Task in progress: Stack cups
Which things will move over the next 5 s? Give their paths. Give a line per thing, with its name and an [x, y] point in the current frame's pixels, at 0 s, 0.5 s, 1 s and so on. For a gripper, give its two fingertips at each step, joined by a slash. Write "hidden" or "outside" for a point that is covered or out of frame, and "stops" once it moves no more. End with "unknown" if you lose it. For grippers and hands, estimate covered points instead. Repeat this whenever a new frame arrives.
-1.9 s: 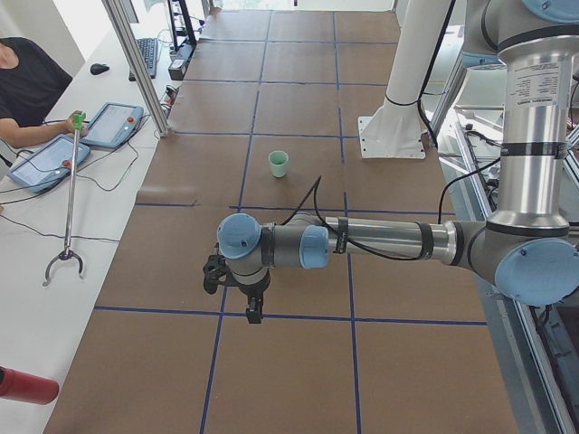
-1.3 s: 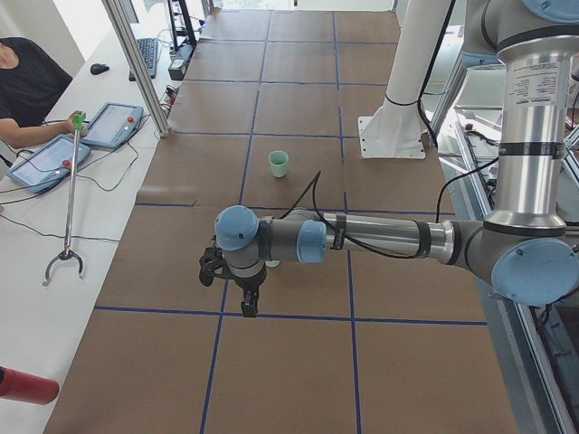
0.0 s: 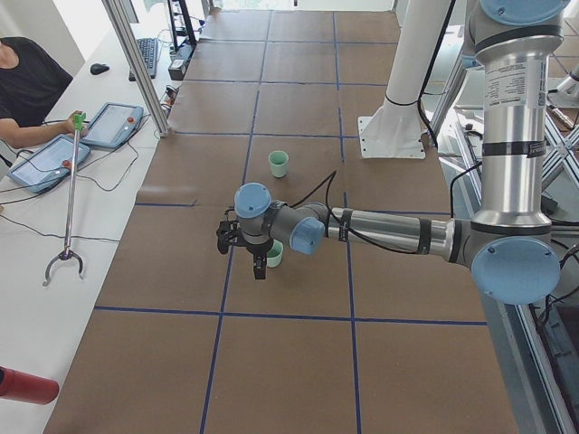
light green cup: [273, 254] [273, 254] [273, 254] [273, 254] [272, 241] [269, 215] [266, 189] [270, 158] [273, 151] [276, 152] [277, 155]
robot's left gripper: [262, 275]/[263, 248] [266, 276]/[268, 250] [270, 275]/[272, 250] [273, 269]/[274, 253] [272, 256]/[272, 256] [273, 233]/[273, 233] [271, 200]/[271, 200] [273, 163]/[273, 163] [278, 152]/[278, 152] stops

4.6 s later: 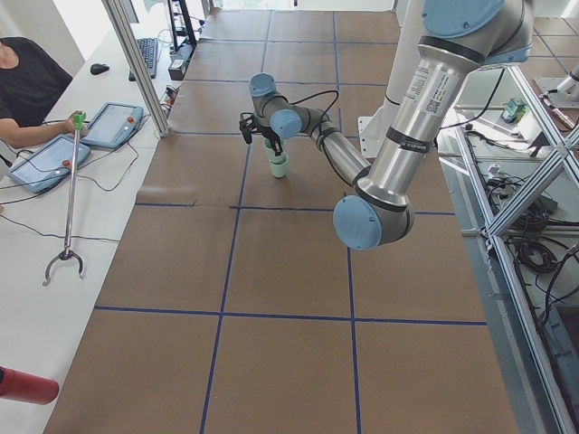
robot's left gripper: [278, 155]/[278, 155] [279, 155]/[279, 155] [281, 156]/[280, 154] [282, 160]/[277, 142] [250, 167]/[249, 147] [216, 207]/[223, 185] [204, 286]/[218, 257] [239, 332]/[247, 299] [248, 332]/[255, 298] stops

